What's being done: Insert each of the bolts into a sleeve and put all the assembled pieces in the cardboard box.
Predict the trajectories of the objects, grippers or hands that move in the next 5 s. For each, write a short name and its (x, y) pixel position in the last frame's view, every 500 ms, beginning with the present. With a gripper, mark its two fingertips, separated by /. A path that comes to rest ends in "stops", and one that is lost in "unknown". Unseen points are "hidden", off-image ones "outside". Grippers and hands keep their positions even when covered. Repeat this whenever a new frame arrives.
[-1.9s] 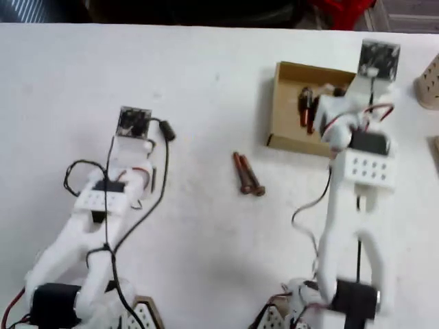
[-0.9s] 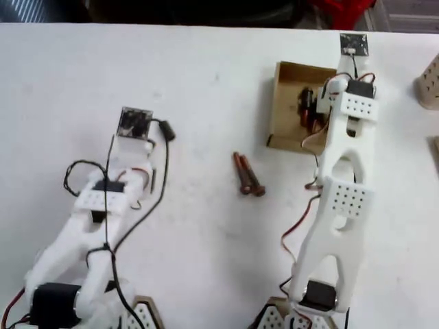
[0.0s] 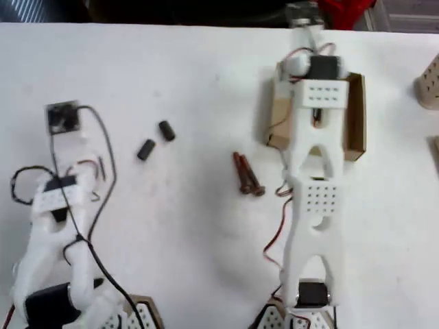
left gripper: (81, 171)/(90, 169) (67, 173)/(76, 171) stops
right gripper: (295, 90)/(311, 91) (207, 105)/(224, 99) (184, 117)/(201, 109) (164, 131)/(181, 120) (159, 137)/(176, 126) (160, 138)/(172, 130) (159, 137)/(169, 130) (187, 148)/(197, 141) (266, 177)/(277, 172) (324, 204)/(335, 201) (332, 220)/(343, 217)

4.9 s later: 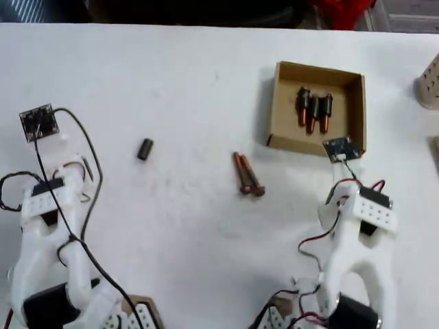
left gripper: (65, 173)/(74, 171) (66, 173)/(75, 171) (66, 173)/(75, 171) (67, 173)/(75, 170) (67, 173)/(76, 170) (69, 172)/(78, 169) (99, 170)/(115, 170) (209, 192)/(229, 217) (228, 173)/(240, 202) (230, 163)/(251, 186) (240, 175)/(241, 202)
right gripper: (332, 217)/(343, 214) (333, 234)/(344, 230) (338, 234)/(349, 231) (338, 233)/(349, 230) (338, 232)/(348, 230) (342, 221)/(353, 220) (324, 219)/(335, 219) (331, 219)/(342, 219) stops

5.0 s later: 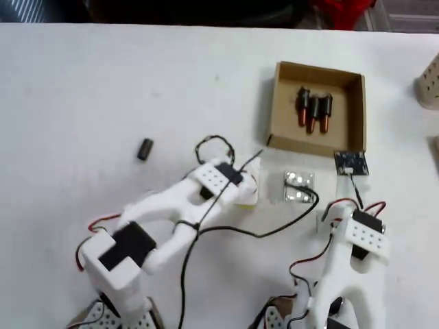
left gripper: (240, 175)/(241, 202) (241, 172)/(242, 196) (242, 169)/(242, 189) (242, 166)/(242, 183) (240, 163)/(240, 179) (237, 161)/(238, 175) (234, 157)/(235, 173) (235, 157)/(231, 178) (240, 161)/(234, 183) (246, 164)/(240, 182) (244, 163)/(243, 176)

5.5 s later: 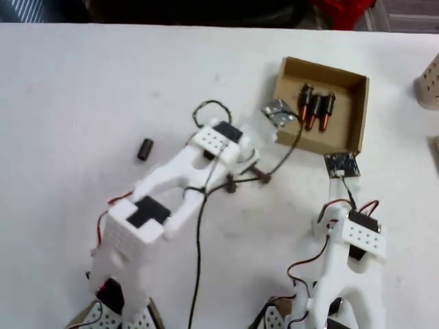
left gripper: (236, 156)/(244, 169) (230, 162)/(236, 182) (244, 171)/(244, 196) (254, 167)/(249, 192) (254, 163)/(248, 187) (257, 162)/(253, 178) (255, 148)/(255, 157) (229, 114)/(235, 120) (203, 97)/(211, 102) (189, 98)/(197, 102) (175, 110)/(184, 113)
right gripper: (326, 221)/(337, 220) (364, 227)/(374, 230) (384, 232)/(394, 236) (381, 231)/(391, 234) (375, 230)/(386, 233) (374, 230)/(384, 233) (370, 227)/(381, 229) (338, 206)/(349, 206) (296, 178)/(307, 176) (264, 162)/(276, 159) (243, 166)/(255, 161)

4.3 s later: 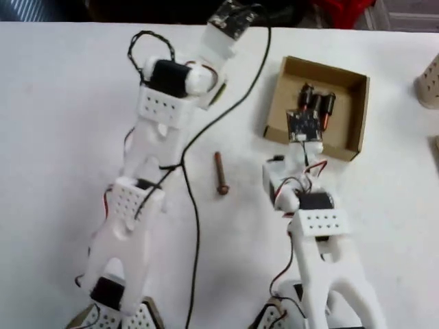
copper bolt: hidden hidden hidden hidden hidden hidden hidden (160, 100) (177, 104) (191, 107) (193, 109)
black sleeve: hidden hidden hidden (215, 171) (199, 158) (188, 146) (189, 146) (190, 145) hidden hidden hidden
left gripper: (194, 93)/(202, 98) (180, 105)/(189, 109) (166, 117)/(176, 120) (152, 128)/(163, 131) (145, 128)/(156, 131) (141, 126)/(152, 128) (147, 114)/(159, 115) (153, 102)/(167, 103) (171, 103)/(185, 105) (185, 106)/(199, 109) (187, 109)/(200, 112)
right gripper: (272, 161)/(284, 158) (251, 164)/(263, 160) (230, 167)/(242, 162) (209, 171)/(221, 164) (193, 155)/(204, 148) (180, 142)/(191, 136) (181, 141)/(192, 135) (182, 141)/(193, 134) (184, 142)/(195, 136) (187, 144)/(198, 138) (188, 146)/(199, 140)

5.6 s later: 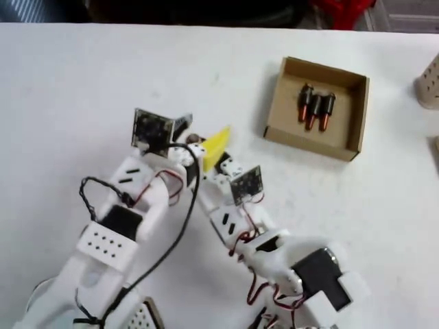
copper bolt: (193, 141) (198, 142) (250, 128) (300, 110) hidden hidden hidden (341, 119) stops
black sleeve: (195, 147) (198, 151) (249, 137) (299, 117) hidden hidden hidden (341, 111) stops
left gripper: (191, 114)/(230, 126) (154, 120)/(195, 130) (120, 145)/(142, 147) (108, 161)/(122, 161) (111, 171)/(125, 172) (114, 182)/(128, 184) (116, 186)/(129, 188) (101, 185)/(114, 185) (36, 205)/(47, 199) outside outside
right gripper: (189, 145)/(200, 139) (191, 149)/(203, 143) (242, 134)/(255, 131) (293, 115)/(305, 113) (321, 106)/(333, 106) (334, 108)/(345, 109) (336, 109)/(349, 111) (326, 99)/(342, 101) (284, 88)/(300, 86) (171, 133)/(187, 125) (151, 137)/(169, 132)

